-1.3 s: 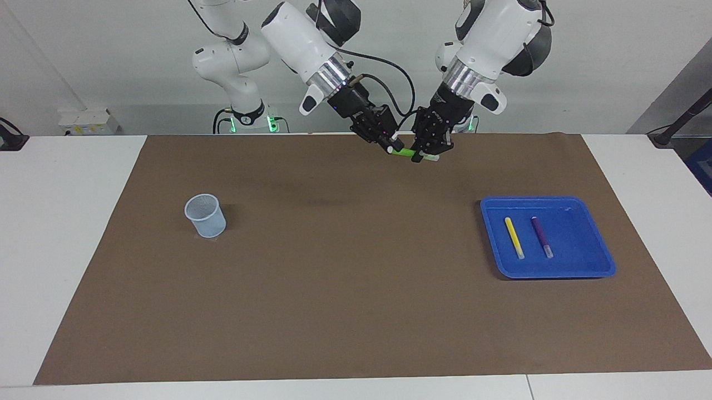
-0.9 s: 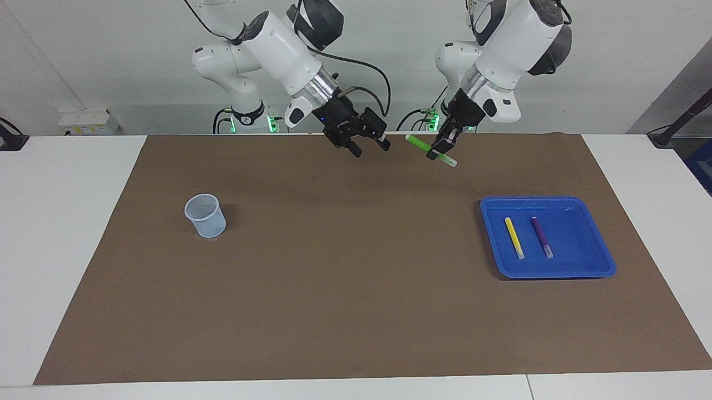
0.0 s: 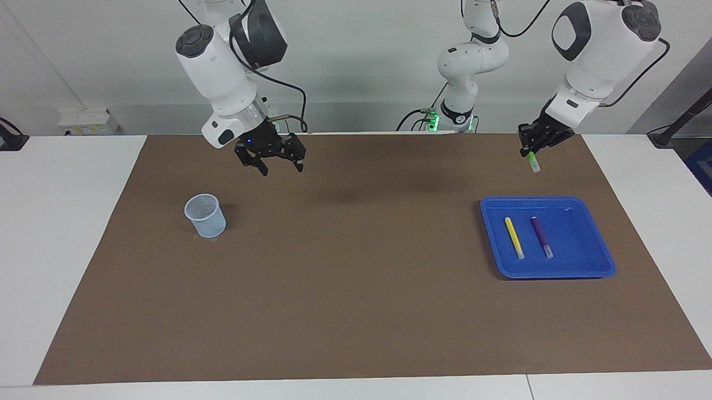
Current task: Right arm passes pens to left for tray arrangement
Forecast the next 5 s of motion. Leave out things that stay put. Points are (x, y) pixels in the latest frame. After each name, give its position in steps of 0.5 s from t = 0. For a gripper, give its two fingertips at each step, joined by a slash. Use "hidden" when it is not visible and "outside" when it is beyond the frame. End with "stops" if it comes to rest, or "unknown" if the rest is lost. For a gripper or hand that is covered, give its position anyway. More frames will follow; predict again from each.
green pen: (532, 159) (552, 174) (565, 193) (566, 216) (563, 231) (565, 234) (572, 234) (581, 233) stops
robot's left gripper: (523, 154)/(529, 154) (552, 166)/(557, 166) (560, 192)/(566, 193) (560, 214)/(565, 214) (557, 232)/(562, 232) (557, 235)/(567, 235) (551, 233)/(579, 233) (561, 231)/(590, 231) (565, 216)/(597, 215) (547, 187)/(581, 184) (541, 151)/(577, 148)
robot's right gripper: (267, 172)/(300, 169) (227, 180)/(262, 175) (210, 191)/(247, 185) (196, 192)/(232, 184) (194, 189)/(230, 182) (192, 189)/(228, 181) (170, 171)/(211, 164) (147, 173)/(187, 168) (152, 173)/(192, 168) (152, 173)/(193, 168) (158, 172)/(198, 167)

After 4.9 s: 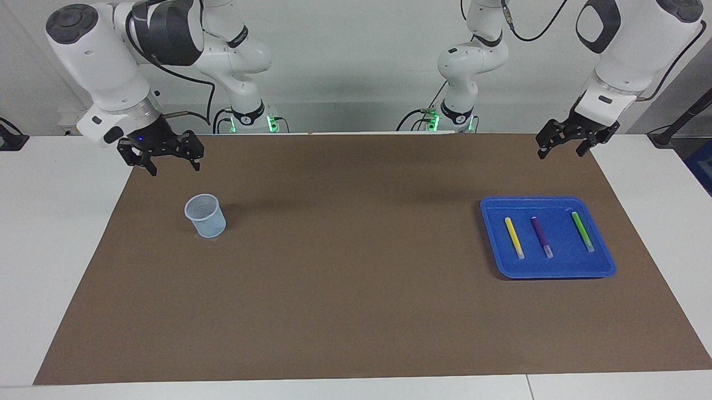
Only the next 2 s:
robot's left gripper: (543, 158)/(579, 155) (530, 147)/(566, 144) (547, 145)/(582, 142) (533, 147)/(570, 144) (541, 147)/(577, 144)

